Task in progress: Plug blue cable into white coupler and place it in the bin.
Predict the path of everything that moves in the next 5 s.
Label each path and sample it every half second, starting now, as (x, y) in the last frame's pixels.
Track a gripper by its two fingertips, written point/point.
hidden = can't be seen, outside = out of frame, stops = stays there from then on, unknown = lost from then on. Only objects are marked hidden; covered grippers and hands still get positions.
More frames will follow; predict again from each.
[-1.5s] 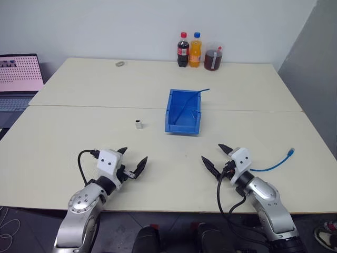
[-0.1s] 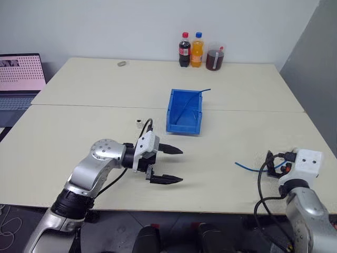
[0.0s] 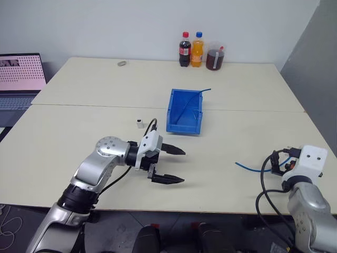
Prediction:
blue network cable: (266, 168) (270, 171) (273, 174) (277, 176) (260, 166) (214, 159) (201, 166) (201, 166) (201, 166) (202, 166) (212, 167)
left gripper: (186, 154)/(185, 180) (189, 153)/(188, 179) (192, 151)/(191, 177) (194, 150)/(193, 176) (182, 153)/(182, 178) (156, 160)/(160, 183) (147, 162)/(152, 186) (151, 159)/(156, 182) (166, 155)/(170, 178) (171, 166)/(172, 176) (176, 166)/(176, 170)
right gripper: (275, 151)/(300, 150) (280, 154)/(298, 154) (285, 158)/(297, 159) (290, 159)/(294, 160) (260, 149)/(263, 149) (194, 154)/(194, 151) (179, 167)/(178, 160) (185, 170)/(184, 148) (191, 176)/(196, 154) (191, 171)/(198, 150) (190, 173)/(197, 151)

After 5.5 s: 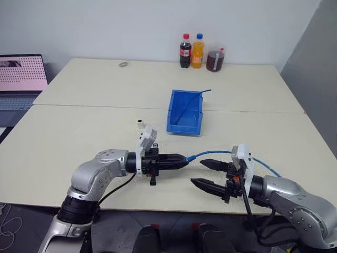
blue network cable: (234, 154) (236, 141) (235, 139) (237, 134) (236, 133) (235, 133) (233, 133) (232, 132) (232, 132) (232, 133) (239, 138)
white coupler: (140, 123) (140, 123) (140, 123) (140, 123) (141, 123) (142, 123) (142, 123) (143, 123) (143, 123) (143, 123) (164, 135)
left gripper: (189, 159)/(189, 163) (189, 152)/(189, 155) (187, 151)/(187, 154) (187, 152)/(187, 155) (172, 149)/(178, 152) (148, 143)/(163, 146) (125, 138)/(147, 140) (126, 128)/(148, 130) (134, 123)/(153, 125) (140, 123)/(147, 124) (161, 133)/(170, 138)
right gripper: (191, 180)/(200, 161) (190, 158)/(200, 147) (187, 154)/(193, 144) (186, 151)/(189, 146) (185, 149)/(188, 146) (185, 148)/(188, 144) (185, 147)/(188, 143) (184, 144)/(187, 141) (185, 145)/(187, 141) (185, 145)/(187, 142) (190, 152)/(193, 148)

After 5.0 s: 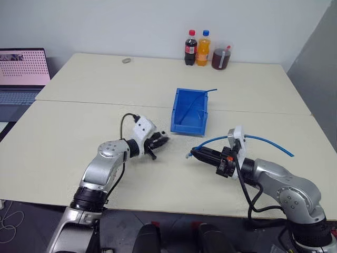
blue network cable: (239, 138) (244, 144) (227, 146) (225, 146) (223, 146) (221, 146) (219, 147) (219, 146) (217, 145) (223, 143) (241, 86)
white coupler: (164, 135) (180, 166) (183, 170) (183, 170) (183, 170) (183, 171) (185, 170) (185, 170) (185, 170) (189, 172) (190, 114)
left gripper: (161, 133)/(170, 138) (181, 164)/(184, 173) (183, 167)/(186, 177) (183, 167)/(186, 177) (183, 167)/(186, 178) (183, 168)/(186, 178) (185, 168)/(187, 177) (185, 168)/(188, 178) (185, 168)/(188, 178) (180, 158)/(182, 178) (168, 123)/(180, 142)
right gripper: (190, 152)/(193, 148) (194, 160)/(196, 155) (184, 166)/(186, 161) (183, 166)/(185, 161) (183, 167)/(184, 162) (182, 168)/(184, 163) (183, 168)/(185, 163) (184, 169)/(185, 163) (183, 169)/(185, 163) (189, 166)/(190, 161) (194, 107)/(196, 104)

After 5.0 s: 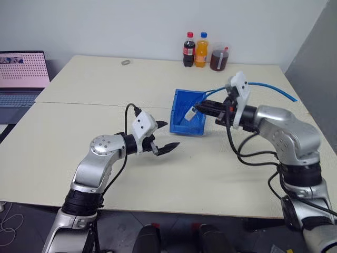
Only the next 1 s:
blue network cable: (241, 86) (223, 88) (215, 132)
left gripper: (168, 123)/(180, 142) (164, 115)/(177, 134) (144, 112)/(159, 127)
right gripper: (194, 107)/(196, 104) (202, 103)/(209, 95) (231, 152)/(236, 134)

